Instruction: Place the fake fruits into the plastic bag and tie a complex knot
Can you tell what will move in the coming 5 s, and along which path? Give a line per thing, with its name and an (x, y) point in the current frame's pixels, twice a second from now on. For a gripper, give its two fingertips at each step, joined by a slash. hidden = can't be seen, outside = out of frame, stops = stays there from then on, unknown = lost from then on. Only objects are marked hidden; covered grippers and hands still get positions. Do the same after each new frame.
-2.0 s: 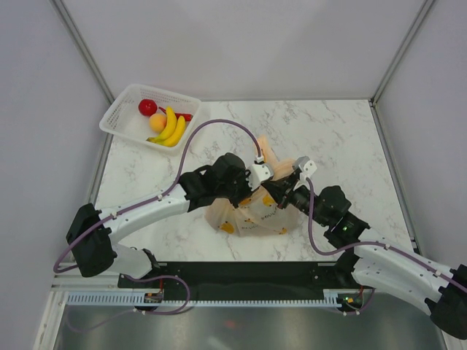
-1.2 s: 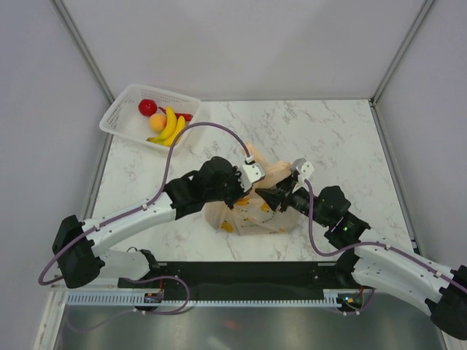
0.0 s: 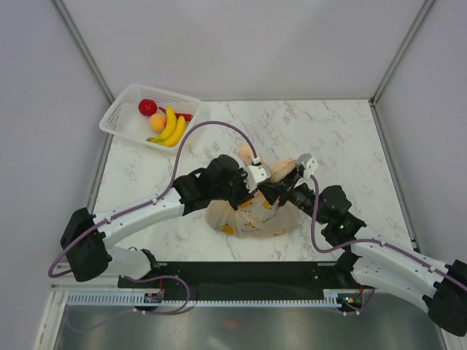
translucent orange plastic bag with banana prints: (252, 201) (251, 201) (251, 201) (250, 200) (250, 199) (250, 198) (244, 191) (236, 182) (238, 191) (239, 196) (239, 196)
robot's left gripper: (253, 197)/(253, 197) (254, 196)/(254, 196) (250, 191)/(250, 191) (244, 179)/(251, 192) (233, 165)/(250, 189) (242, 168)/(254, 187) (250, 173)/(250, 173) (228, 166)/(228, 166) (229, 174)/(229, 174) (231, 175)/(231, 175) (234, 178)/(234, 178)
robot's right gripper: (254, 182)/(261, 174) (255, 178)/(255, 178) (255, 178)/(255, 178) (256, 176)/(256, 176) (256, 173)/(256, 173) (254, 171)/(254, 171) (250, 169)/(250, 169) (230, 162)/(230, 162) (234, 173)/(235, 171) (237, 178)/(245, 165) (234, 178)/(242, 165)

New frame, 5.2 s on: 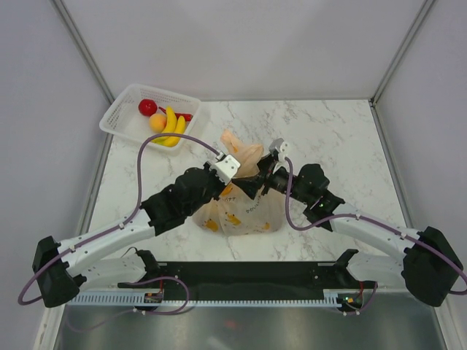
robot's left gripper: (226, 172)/(226, 172) (225, 171)/(225, 171) (228, 173)/(228, 173) (229, 174)/(229, 174) (230, 174)/(230, 174) (214, 165)/(230, 180) (196, 143)/(224, 157) (204, 124)/(229, 129) (225, 140)/(237, 142) (232, 156)/(232, 156) (227, 164)/(227, 164)
robot's right gripper: (233, 180)/(243, 164) (233, 172)/(233, 171) (234, 172)/(236, 170) (231, 177)/(239, 164) (232, 166)/(232, 166) (235, 164)/(235, 164) (235, 165)/(235, 165) (235, 165)/(235, 165) (235, 165)/(235, 165) (236, 166)/(236, 166) (239, 168)/(240, 167)

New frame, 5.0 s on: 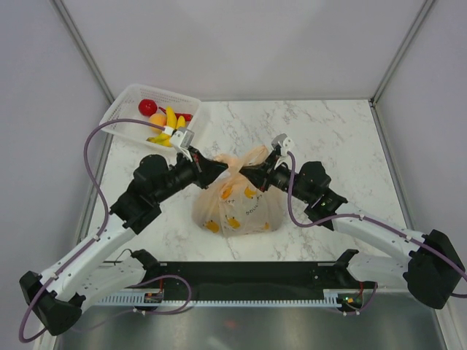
translucent orange plastic bag with banana prints: (239, 199) (242, 203) stops
robot's left gripper: (227, 164)/(227, 164) (237, 186)/(237, 186) (240, 198)/(240, 198) (234, 190)/(234, 190) (232, 190)/(232, 190) (231, 188)/(231, 188) (231, 188)/(231, 188) (231, 188)/(231, 188) (231, 191)/(231, 191) stops
robot's right gripper: (239, 168)/(240, 167) (241, 169)/(241, 169) (240, 174)/(240, 174) (240, 175)/(240, 175) (236, 185)/(245, 173) (245, 195)/(257, 180) (247, 197)/(261, 180) (241, 195)/(254, 179) (234, 181)/(246, 168) (230, 177)/(245, 165) (231, 182)/(247, 171)

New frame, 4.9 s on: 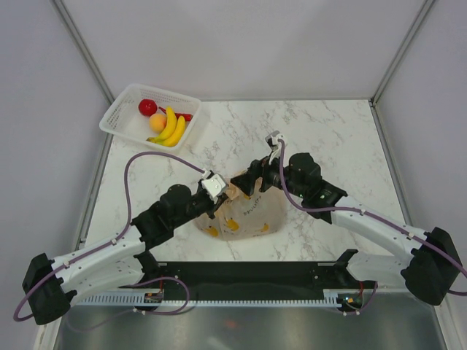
robot's left gripper: (231, 193)/(231, 193) (230, 192)/(233, 196) (217, 184)/(236, 201) (211, 189)/(230, 193) (230, 190)/(244, 189) (242, 183)/(242, 183) (239, 184)/(239, 184) (240, 186)/(240, 186) (235, 183)/(235, 183) (238, 177)/(238, 177) (240, 175)/(240, 175)
robot's right gripper: (232, 180)/(247, 170) (237, 181)/(240, 179) (241, 175)/(241, 175) (241, 173)/(241, 173) (239, 172)/(239, 172) (240, 173)/(240, 173) (233, 175)/(239, 170) (227, 177)/(235, 170) (231, 174)/(231, 174) (234, 173)/(234, 173) (236, 170)/(237, 170)

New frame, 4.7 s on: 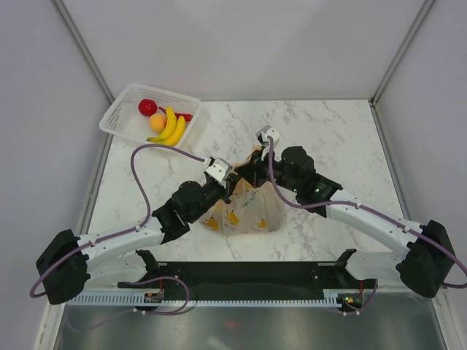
translucent orange plastic bag with banana prints: (242, 201) (242, 201) (242, 202) (242, 202) (242, 203) (242, 203) (240, 203) (234, 203) (230, 206) (231, 203) (231, 199)
robot's left gripper: (240, 173)/(240, 173) (235, 177)/(235, 177) (233, 181)/(233, 181) (233, 181)/(233, 181) (234, 186)/(234, 186) (234, 191)/(234, 191) (235, 190)/(235, 190) (220, 188)/(220, 188) (214, 190)/(214, 190) (215, 188)/(215, 188) (213, 181)/(213, 181)
robot's right gripper: (235, 170)/(235, 170) (234, 171)/(236, 169) (227, 174)/(235, 167) (227, 177)/(236, 169) (229, 175)/(240, 168) (233, 176)/(238, 172) (228, 178)/(228, 178) (210, 180)/(210, 180) (204, 186)/(204, 186) (206, 184)/(206, 184) (203, 179)/(203, 179)

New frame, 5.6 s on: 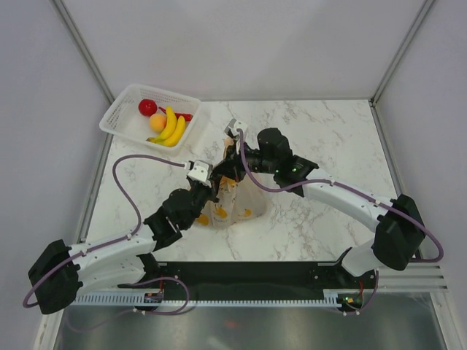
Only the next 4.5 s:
translucent orange plastic bag with banana prints: (231, 193) (232, 192) (235, 190) (241, 190) (248, 190) (246, 193) (249, 189) (252, 191) (239, 202) (236, 201)
robot's left gripper: (221, 171)/(221, 171) (212, 166)/(212, 166) (225, 170)/(225, 170) (235, 169)/(235, 169) (239, 165)/(239, 165) (242, 165)/(243, 165) (230, 160)/(247, 169) (207, 171)/(229, 181) (199, 175)/(221, 187) (200, 179)/(221, 194)
robot's right gripper: (214, 170)/(214, 170) (218, 164)/(218, 164) (219, 165)/(219, 165) (218, 166)/(218, 166) (219, 162)/(219, 162) (220, 160)/(220, 160) (223, 155)/(223, 155) (229, 165)/(229, 165) (224, 179)/(224, 179) (218, 180)/(218, 180)

